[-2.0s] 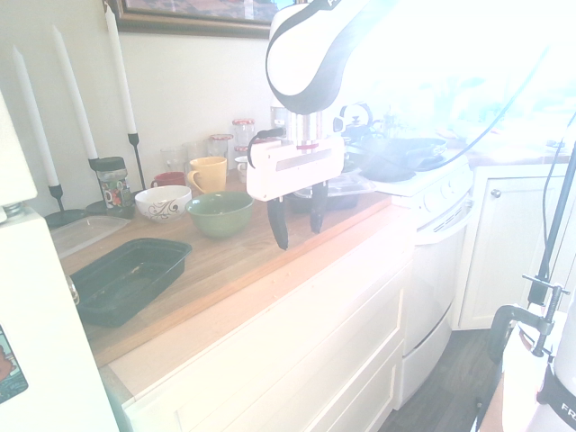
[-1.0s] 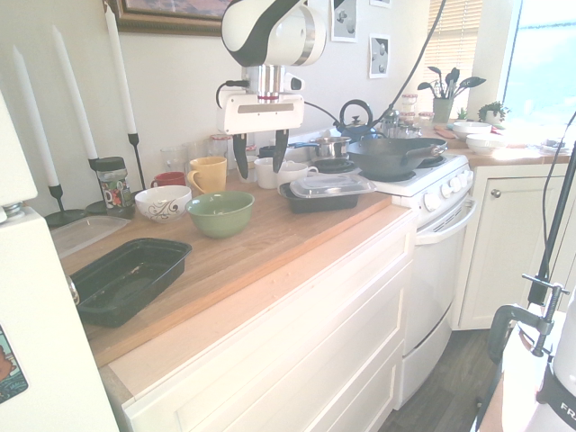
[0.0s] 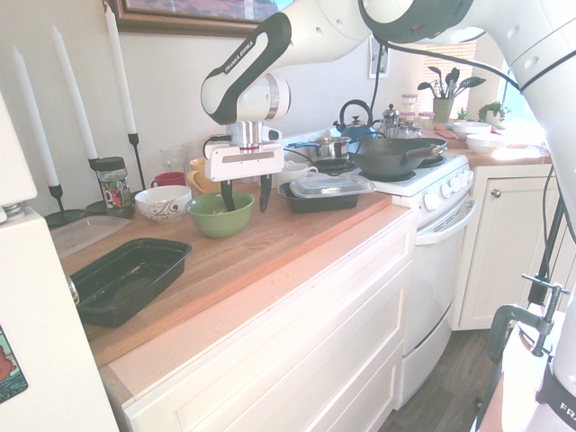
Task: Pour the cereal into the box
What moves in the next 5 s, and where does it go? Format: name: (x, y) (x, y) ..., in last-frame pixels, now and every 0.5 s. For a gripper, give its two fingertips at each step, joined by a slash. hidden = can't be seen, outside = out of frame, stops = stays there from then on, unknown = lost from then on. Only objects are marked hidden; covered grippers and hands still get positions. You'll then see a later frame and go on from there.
green bowl: (220, 214) (220, 214) (222, 213) (217, 211) (211, 209) (198, 200) (181, 188) (165, 178) (156, 188) (153, 193) (153, 195)
cereal rings: hidden hidden hidden hidden hidden hidden hidden (168, 194) (159, 208) (150, 234) (142, 264)
robot gripper: (231, 213)/(263, 212) (230, 217)/(260, 216) (234, 214)/(252, 214) (233, 209)/(246, 209) (231, 204)/(241, 203) (218, 191)/(227, 189) (200, 175)/(208, 172) (183, 162)/(190, 156) (167, 167)/(176, 162) (160, 172)/(169, 167) (157, 174)/(166, 170)

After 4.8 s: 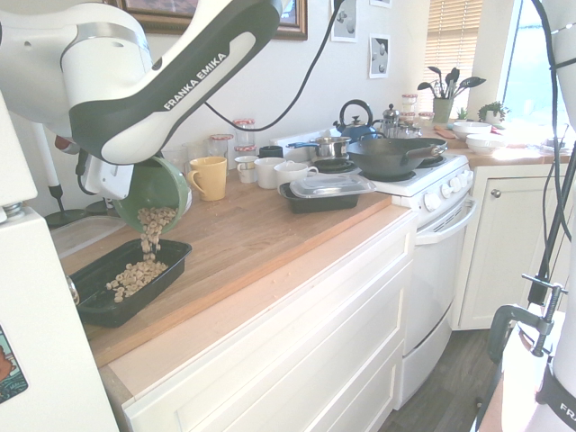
green bowl: (152, 195) (154, 194) (159, 193) (162, 190) (164, 187) (166, 185) (166, 181) (167, 163) (179, 159) (199, 175) (206, 198)
cereal rings: (143, 257) (140, 272) stops
robot gripper: (157, 175)/(166, 170) (157, 174)/(166, 169) (161, 171)/(170, 166) (164, 169)/(173, 165) (166, 167)/(175, 162) (167, 165)/(176, 160) (169, 160)/(178, 155) (175, 140)/(184, 136) (199, 146)/(209, 143) (221, 167)/(231, 166) (228, 192)/(238, 192)

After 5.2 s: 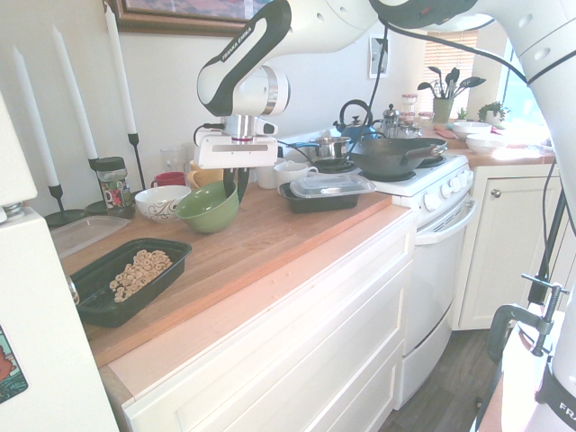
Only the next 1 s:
robot gripper: (229, 202)/(239, 203) (228, 203)/(237, 205) (227, 212)/(241, 215)

